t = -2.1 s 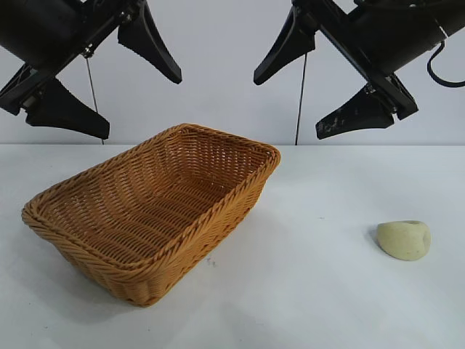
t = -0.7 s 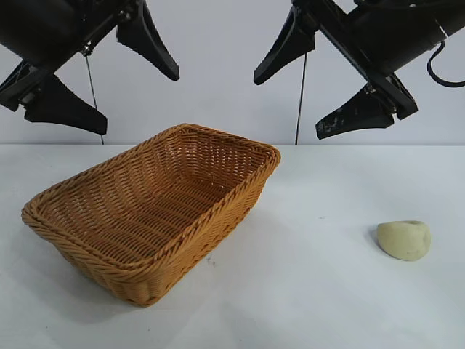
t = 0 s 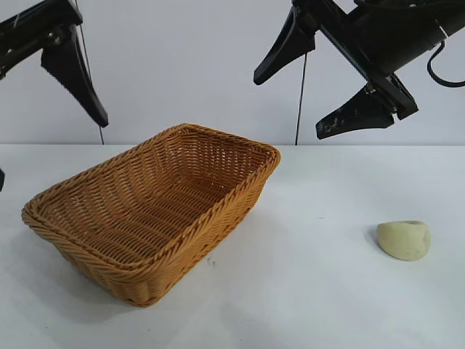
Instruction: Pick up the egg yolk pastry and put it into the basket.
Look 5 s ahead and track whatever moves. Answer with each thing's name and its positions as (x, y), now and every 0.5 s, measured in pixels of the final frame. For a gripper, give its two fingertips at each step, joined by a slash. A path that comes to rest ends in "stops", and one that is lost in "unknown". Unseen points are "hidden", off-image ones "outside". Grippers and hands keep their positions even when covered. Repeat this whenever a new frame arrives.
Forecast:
brown wicker basket: (151, 211) (151, 211) (151, 211) (153, 211) (170, 205) (160, 175) (189, 185) (214, 219) stops
left gripper: (1, 183)/(105, 124) (0, 212)/(90, 141) (31, 284)/(112, 214) (56, 296)/(121, 233) (83, 256)/(92, 235) (47, 193)/(67, 193) (66, 175)/(92, 185) (89, 201)/(116, 213) (90, 205)/(125, 210) (75, 191)/(148, 172) (45, 125)/(113, 119)

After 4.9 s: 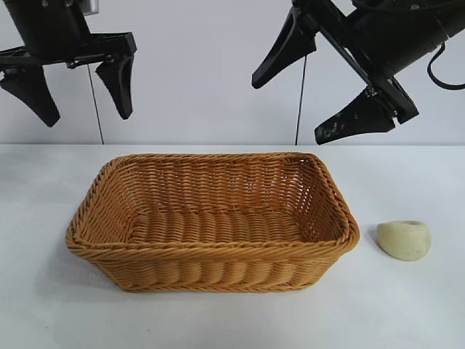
pale yellow egg yolk pastry: (403, 240) (403, 240) (403, 240) (403, 240) (403, 240) (403, 240) (403, 240) (403, 240) (403, 240) (406, 215) (412, 172)
left gripper: (53, 125)/(126, 118) (6, 126)/(41, 122) (0, 119)/(4, 113) outside outside outside outside outside outside outside outside
right gripper: (254, 86)/(317, 138) (254, 86)/(317, 138) (254, 86)/(317, 138) (254, 86)/(317, 139) (254, 87)/(317, 139) (259, 94)/(323, 141) (324, 103)/(397, 124) (380, 145)/(457, 158) (372, 217)/(448, 226) (378, 211)/(440, 215) (393, 172)/(433, 170)

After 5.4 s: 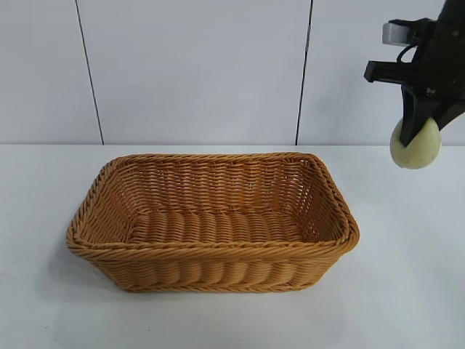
pale yellow egg yolk pastry: (416, 142) (327, 133) (244, 134) (224, 193) (221, 221) (220, 225) stops
right gripper: (404, 145)/(429, 137) (317, 138)/(338, 128) (235, 139)/(254, 129) (216, 199)/(234, 187) (194, 219)/(252, 210) (180, 148)/(252, 143) (246, 113)/(314, 109) (334, 100)/(402, 99) (386, 103)/(456, 104) (433, 131)/(464, 132) outside

